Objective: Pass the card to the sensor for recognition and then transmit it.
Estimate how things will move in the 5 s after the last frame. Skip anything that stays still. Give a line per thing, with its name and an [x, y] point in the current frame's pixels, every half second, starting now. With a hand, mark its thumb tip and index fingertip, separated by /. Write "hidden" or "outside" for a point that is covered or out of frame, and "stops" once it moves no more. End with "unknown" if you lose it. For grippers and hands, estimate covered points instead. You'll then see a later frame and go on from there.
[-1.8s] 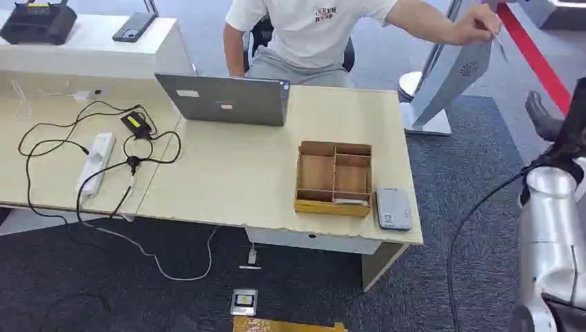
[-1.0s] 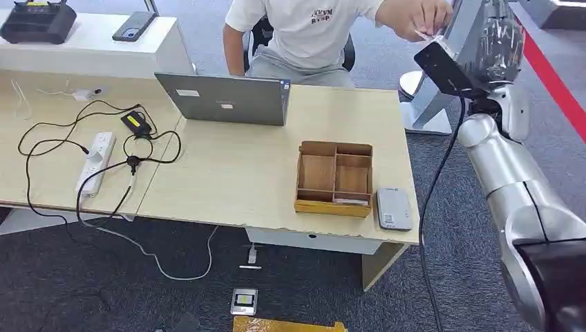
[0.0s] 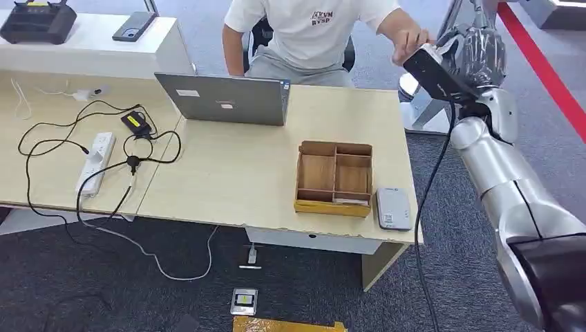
white printed card: [434, 48] [419, 92] [405, 136] [390, 181] [385, 189] hidden hidden hidden [386, 197] hidden hidden
right robot hand: [441, 51]/[437, 43] [425, 96]/[421, 87] [409, 140]/[406, 132] [393, 184]/[390, 176] [387, 192]/[383, 185] [398, 192]/[395, 186] [404, 193]/[401, 187] [399, 196]/[396, 190] [394, 199]/[391, 193] [398, 147]/[394, 140] [401, 94]/[397, 88]
human hand on the left: [396, 62]/[411, 52] [392, 87]/[404, 80] [387, 112]/[397, 107] [382, 137]/[390, 135] [382, 138]/[390, 136] [382, 137]/[390, 135] [382, 137]/[390, 135] [381, 137]/[390, 135] [381, 137]/[389, 135] [379, 119]/[389, 121] [378, 101]/[389, 107]

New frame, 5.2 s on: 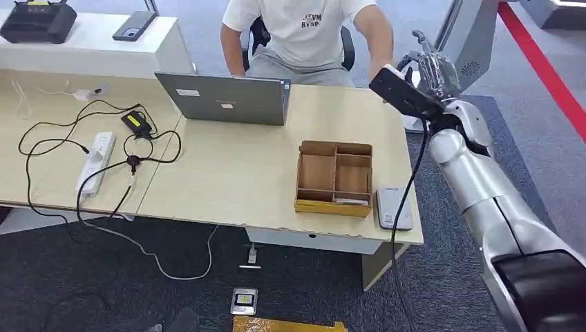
right robot hand: [403, 73]/[398, 67] [385, 70]/[381, 63] [354, 97]/[377, 44] [340, 127]/[355, 86] [343, 165]/[357, 124] [341, 192]/[353, 148] [345, 201]/[355, 153] [349, 206]/[355, 154] [349, 210]/[351, 158] [347, 213]/[347, 163] [345, 213]/[345, 165]
human hand on the left: [377, 94]/[389, 101] [374, 81]/[388, 83] [353, 99]/[371, 102] [381, 100]/[396, 116] [376, 103]/[390, 119] stops

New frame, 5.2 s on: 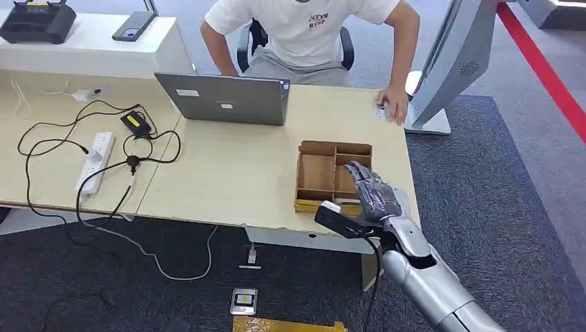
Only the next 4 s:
white card: [351, 201] [351, 201] [351, 201] [350, 200] [353, 187] [365, 144] [378, 80] [346, 68] [330, 77]
right robot hand: [344, 213]/[344, 165] [346, 211]/[347, 168] [347, 209]/[350, 172] [348, 204]/[346, 193] [352, 192]/[349, 187] [366, 148]/[361, 144] [383, 81]/[374, 80] [354, 72]/[350, 66] [339, 80]/[334, 68]
human hand on the left: [378, 104]/[391, 120] [378, 104]/[391, 120] [378, 105]/[391, 120] [378, 105]/[391, 120] [379, 104]/[392, 119] [371, 90]/[386, 106] [351, 57]/[368, 75] [343, 61]/[353, 72] [332, 75]/[341, 88]

